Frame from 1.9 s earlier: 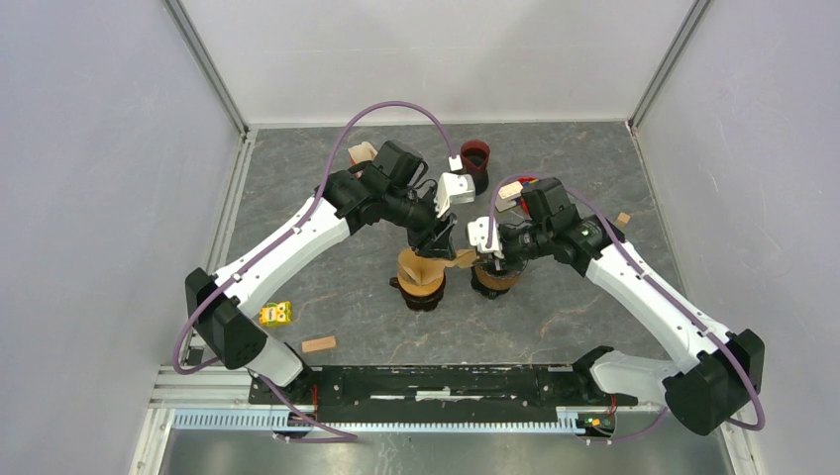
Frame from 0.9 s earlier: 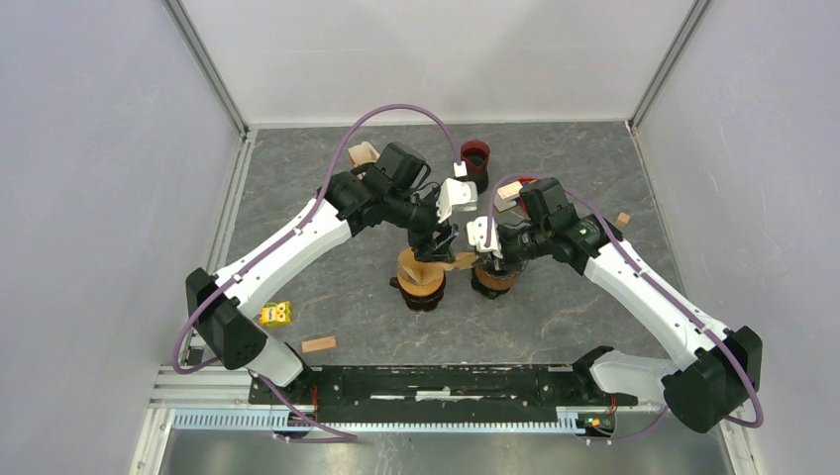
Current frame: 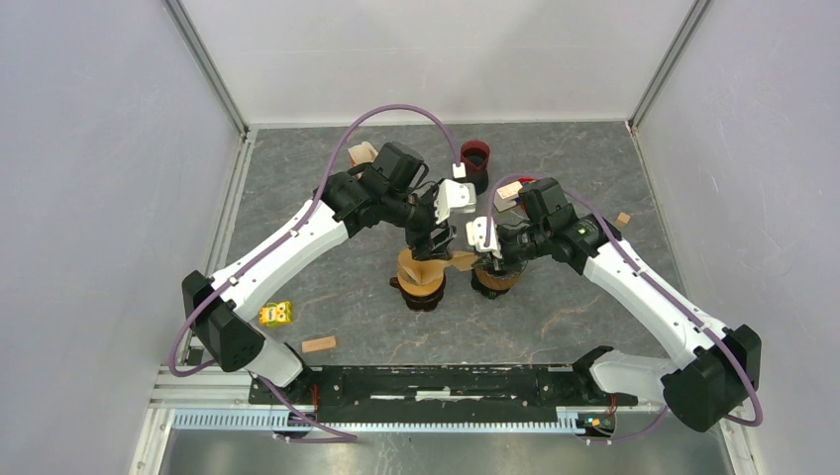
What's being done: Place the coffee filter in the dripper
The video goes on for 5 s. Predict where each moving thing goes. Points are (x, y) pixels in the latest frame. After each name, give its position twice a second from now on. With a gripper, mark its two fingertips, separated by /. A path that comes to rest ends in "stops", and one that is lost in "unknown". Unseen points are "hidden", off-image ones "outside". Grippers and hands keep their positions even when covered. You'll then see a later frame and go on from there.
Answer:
brown paper coffee filter: (462, 260) (462, 260) (462, 258) (461, 253) (460, 245) (459, 236) stops
robot's left gripper: (448, 228)/(451, 256) (449, 234)/(449, 256) (450, 244)/(450, 251) (452, 251)/(452, 251) (450, 238)/(450, 238) (454, 231)/(454, 231) (453, 230)/(453, 230) (453, 230)/(453, 230) (453, 230)/(453, 230) (457, 225)/(457, 225) (460, 225)/(460, 225)
robot's right gripper: (472, 264)/(472, 264) (471, 265)/(471, 265) (471, 265)/(471, 265) (473, 264)/(473, 264) (482, 255)/(482, 234) (487, 240)/(487, 214) (488, 247)/(486, 222) (489, 248)/(487, 226) (488, 249)/(486, 229) (479, 255)/(478, 247) (475, 253)/(474, 242)

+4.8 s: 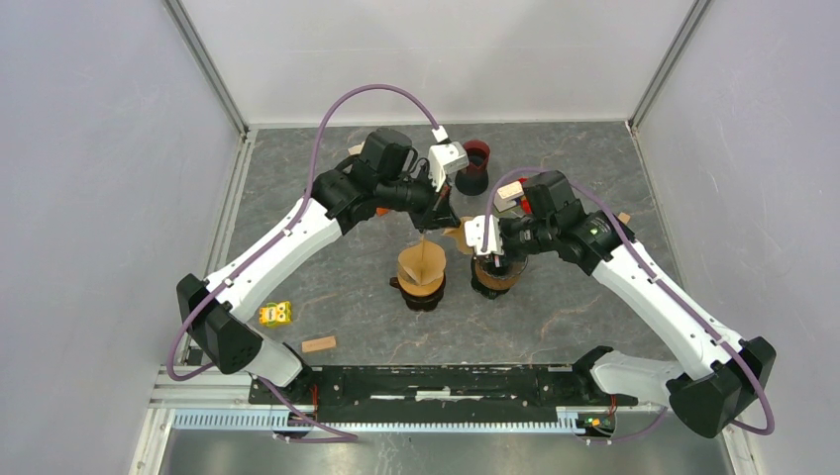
robot's left gripper: (460, 223)/(460, 223) (461, 228)/(461, 228) (457, 220)/(457, 220) (457, 211)/(462, 216) (461, 216)/(468, 227) (460, 224)/(468, 236) (463, 227)/(471, 239) (465, 229)/(472, 241) (465, 234)/(472, 244) (475, 237)/(476, 240) (480, 227)/(480, 227)

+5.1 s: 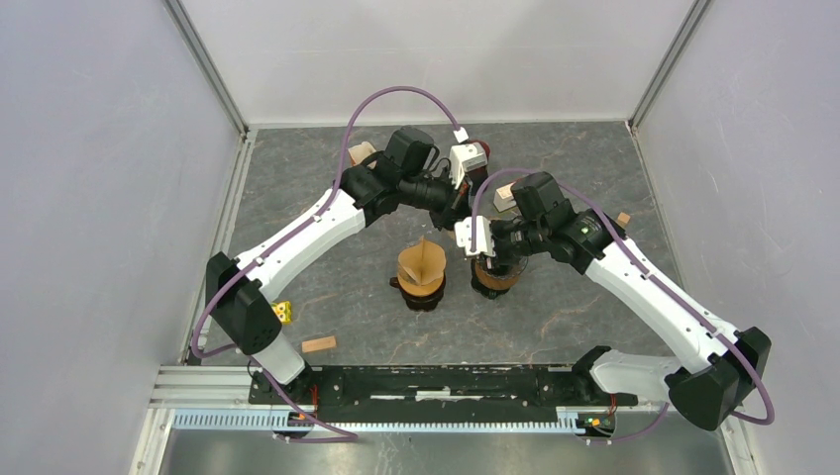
brown paper coffee filter: (469, 236) (469, 235) (470, 234) (489, 235) (494, 244) (494, 250) stops
robot's left gripper: (480, 227)/(480, 227) (481, 228)/(481, 228) (482, 227)/(482, 227) (490, 225)/(490, 225) (505, 238)/(505, 238) (500, 251)/(500, 251) (501, 246)/(501, 246) (493, 249)/(494, 252) (491, 241)/(494, 248) (489, 240)/(493, 249) (495, 233)/(501, 251)
robot's right gripper: (471, 256)/(471, 252) (477, 255)/(476, 240) (480, 250)/(480, 237) (486, 249)/(486, 248) (507, 261)/(507, 258) (510, 271)/(509, 263) (508, 290)/(504, 270) (502, 290)/(499, 270) (500, 285)/(497, 261) (498, 284)/(495, 257) (499, 289)/(495, 264)

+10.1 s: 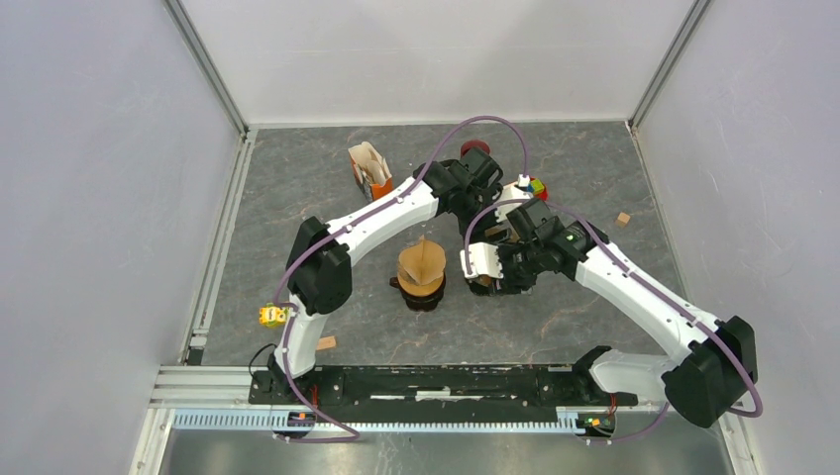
robot's left gripper: (484, 227)/(489, 256) (485, 223)/(490, 255) (487, 219)/(492, 252) (486, 216)/(492, 248) (476, 208)/(485, 240) (475, 216)/(483, 248) stops
robot's right gripper: (502, 290)/(497, 267) (503, 291)/(498, 267) (503, 289)/(498, 265) (504, 292)/(499, 268) (503, 293)/(499, 268) (502, 299)/(497, 275) (502, 299)/(497, 272) (502, 295)/(497, 264) (502, 295)/(496, 264) (498, 297)/(491, 267) (499, 308)/(492, 280)

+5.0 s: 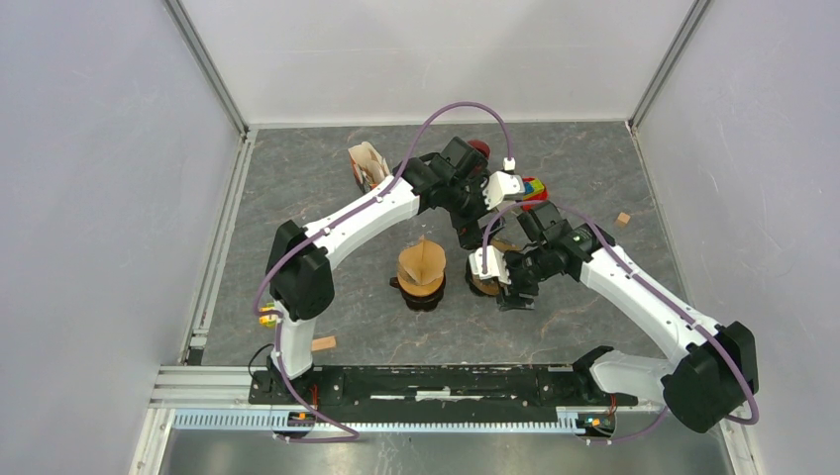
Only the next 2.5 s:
robot's left gripper: (478, 215)/(487, 247) (477, 219)/(485, 250) (477, 218)/(486, 249) (481, 208)/(490, 240) (474, 184)/(488, 218) (357, 136)/(391, 153)
robot's right gripper: (499, 308)/(492, 281) (499, 306)/(492, 276) (500, 294)/(495, 261) (502, 289)/(498, 255) (509, 265)/(511, 227) (520, 196)/(546, 159)

